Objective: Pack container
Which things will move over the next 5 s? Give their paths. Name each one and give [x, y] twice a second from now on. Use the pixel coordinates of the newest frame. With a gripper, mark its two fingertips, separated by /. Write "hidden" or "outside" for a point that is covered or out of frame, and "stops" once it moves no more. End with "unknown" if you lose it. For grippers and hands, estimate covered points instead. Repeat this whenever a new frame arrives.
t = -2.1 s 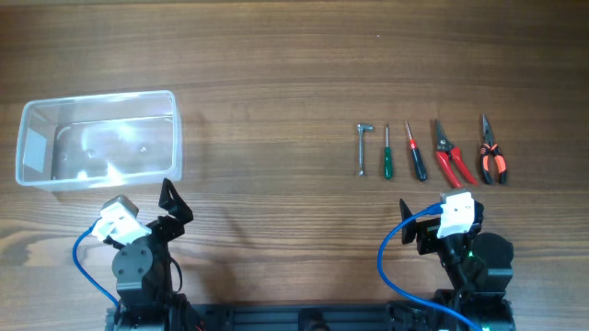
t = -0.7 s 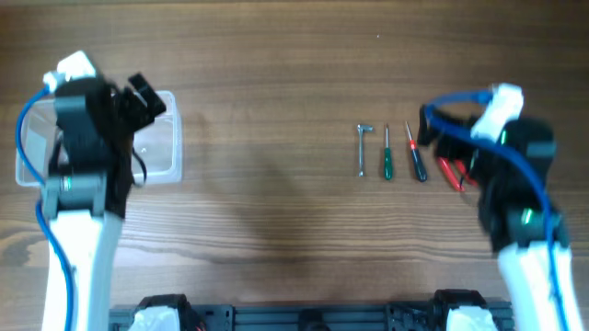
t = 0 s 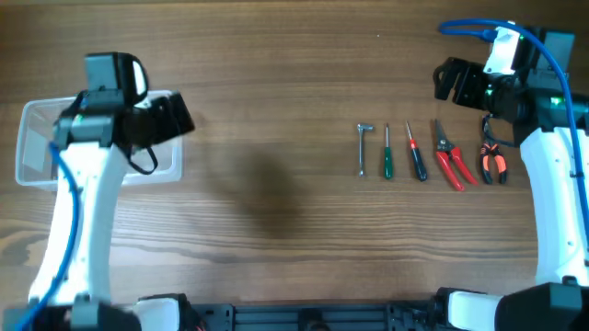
clear plastic container: [99, 140] [100, 140] [100, 139] [160, 142] [247, 135] [261, 136] [264, 137] [267, 137] [259, 136] stops
robot's left gripper: [146, 131]/[188, 116] [170, 146]/[201, 143] [182, 139]/[183, 139] [243, 145]/[243, 145] [325, 145]/[326, 145] [332, 141]/[353, 138] [315, 89]/[334, 87] [218, 73]/[221, 71] [195, 86]/[202, 83] [179, 92]/[186, 90] [128, 127]/[128, 127]
robot's right gripper: [435, 74]/[481, 84] [431, 79]/[475, 89] [431, 80]/[475, 90] [431, 81]/[475, 92] [430, 87]/[474, 98] [429, 91]/[473, 103] [441, 96]/[451, 99] [372, 110]/[372, 110] [333, 107]/[333, 107] [393, 98]/[394, 98] [444, 103]/[444, 103]

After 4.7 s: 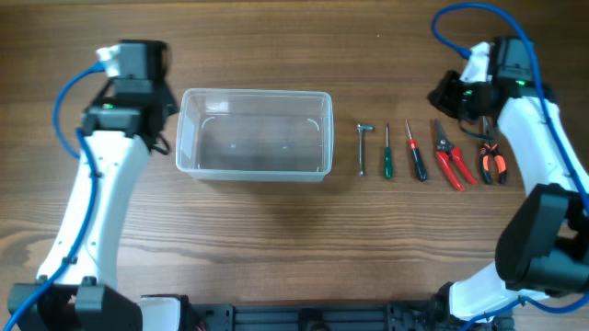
orange and black pliers: [491, 153] [491, 153] [491, 153] [491, 153] [491, 153] [491, 153] [491, 153] [493, 153] [503, 136] hidden hidden
robot's left gripper: [141, 99]/[141, 99] [146, 137]/[146, 137] [174, 143]/[174, 143] [183, 146]/[183, 146] [177, 152]/[187, 149] [95, 146]/[130, 123] [82, 148]/[117, 124] stops
robot's right gripper: [430, 97]/[431, 97] [444, 103]/[444, 103] [447, 103]/[447, 104] [449, 104]/[449, 104] [456, 107]/[456, 107] [509, 125]/[525, 130] [494, 145]/[516, 151] [478, 162]/[490, 166] [487, 155]/[489, 156] [365, 36]/[368, 34] [261, 131]/[261, 128]

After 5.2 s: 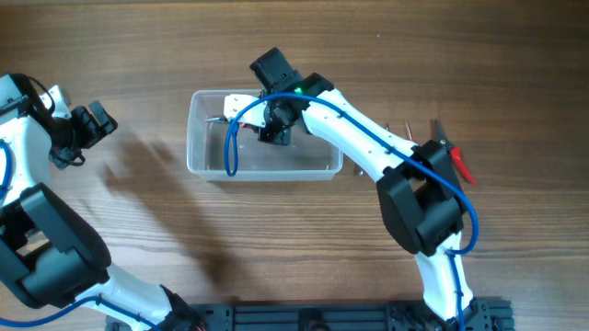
red-handled snips: [452, 157] [452, 157] [452, 157] [452, 157] [452, 157] [452, 157] [449, 147] [439, 94] [317, 115] [279, 126] [289, 127]
robot's right gripper: [257, 129]/[257, 126] [256, 132]/[260, 112] [466, 24]/[512, 15] [442, 141]/[468, 143] [437, 164]/[457, 163] [435, 175]/[454, 173] [444, 170]/[447, 170] [432, 114]/[435, 114] [283, 119]/[284, 116] [298, 140]/[299, 132] [298, 121]/[313, 95]

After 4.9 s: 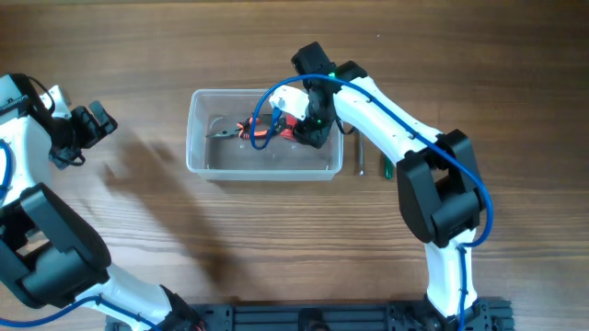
red and black screwdriver: hidden hidden hidden [416, 154] [416, 154] [415, 137] [413, 95] [266, 122] [248, 147] [241, 156] [242, 155]
robot's right gripper: [301, 140]/[311, 118] [407, 43]/[451, 32] [432, 116]/[468, 123] [413, 152]/[444, 154] [411, 155]/[438, 155] [414, 160]/[419, 160] [405, 93]/[410, 92] [256, 127]/[257, 122] [247, 158]/[248, 143] [332, 64]/[370, 41] [378, 151]/[405, 155]

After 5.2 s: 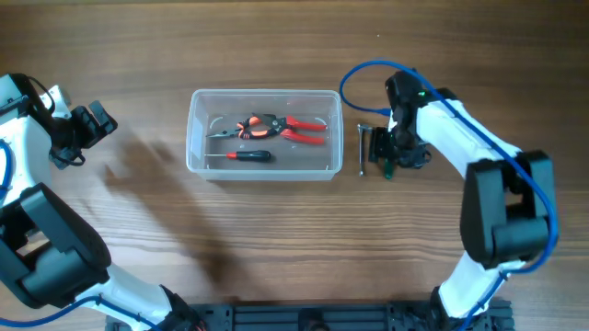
green screwdriver: [387, 154] [387, 155] hidden hidden hidden [287, 148] stops
silver L-shaped socket wrench: [363, 147] [363, 147] [363, 147] [363, 147] [363, 147] [363, 147] [364, 147] [363, 132] [331, 96] [298, 141] [290, 141]
robot's right gripper: [374, 161]/[400, 165] [387, 163]/[390, 164] [325, 100]/[328, 97] [290, 158]/[291, 155] [301, 80]/[321, 66] [363, 124]/[384, 126] [358, 140]/[367, 142] [381, 128]/[381, 128] [302, 104]/[302, 104] [287, 151]/[288, 139] [313, 49]/[360, 12]

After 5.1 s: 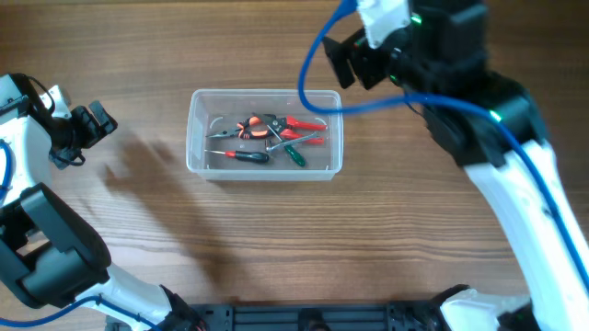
robot's left gripper: [82, 148]/[117, 124] [82, 148]/[117, 124] [82, 148]/[116, 124] [82, 148]/[116, 124] [82, 148]/[116, 124] [82, 148]/[116, 124] [104, 87]/[164, 84] [134, 168]/[189, 169] [165, 181]/[214, 188] stops
robot's right gripper: [325, 37]/outside [372, 35]/outside [437, 122]/[501, 106] [412, 173]/[465, 160] [407, 177]/[457, 164] stops

